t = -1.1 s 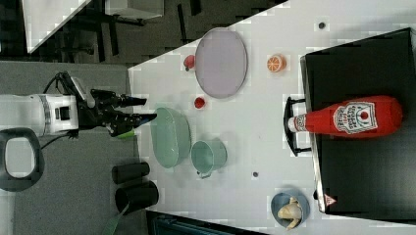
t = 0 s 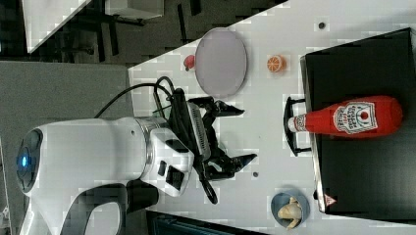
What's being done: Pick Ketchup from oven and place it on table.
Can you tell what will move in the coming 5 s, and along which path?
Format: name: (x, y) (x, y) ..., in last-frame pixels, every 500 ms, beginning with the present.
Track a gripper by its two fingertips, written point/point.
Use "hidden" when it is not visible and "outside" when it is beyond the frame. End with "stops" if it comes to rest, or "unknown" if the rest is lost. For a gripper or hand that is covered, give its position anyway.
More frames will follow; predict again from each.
red plush ketchup bottle: (351, 119) (351, 119) (348, 119) (324, 112) (276, 97) (226, 82) (162, 88) (194, 103) (227, 118) (241, 127) (256, 121)
black two-finger robot gripper: (244, 112)/(257, 155) (307, 94)/(309, 156) (336, 95)/(338, 151) (323, 92)/(330, 138) (275, 75)/(286, 117) (224, 60)/(239, 97) (158, 74)/(177, 100) (192, 91)/(209, 111) (226, 108)/(240, 123) (239, 117)/(252, 134) (218, 104)/(231, 125)

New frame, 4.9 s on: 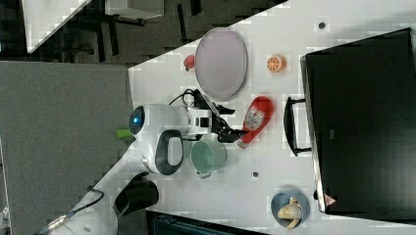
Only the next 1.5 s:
black two-finger robot gripper: (235, 111)/(247, 132) (163, 80)/(180, 104) (148, 82)/(164, 107) (144, 86)/(159, 111)

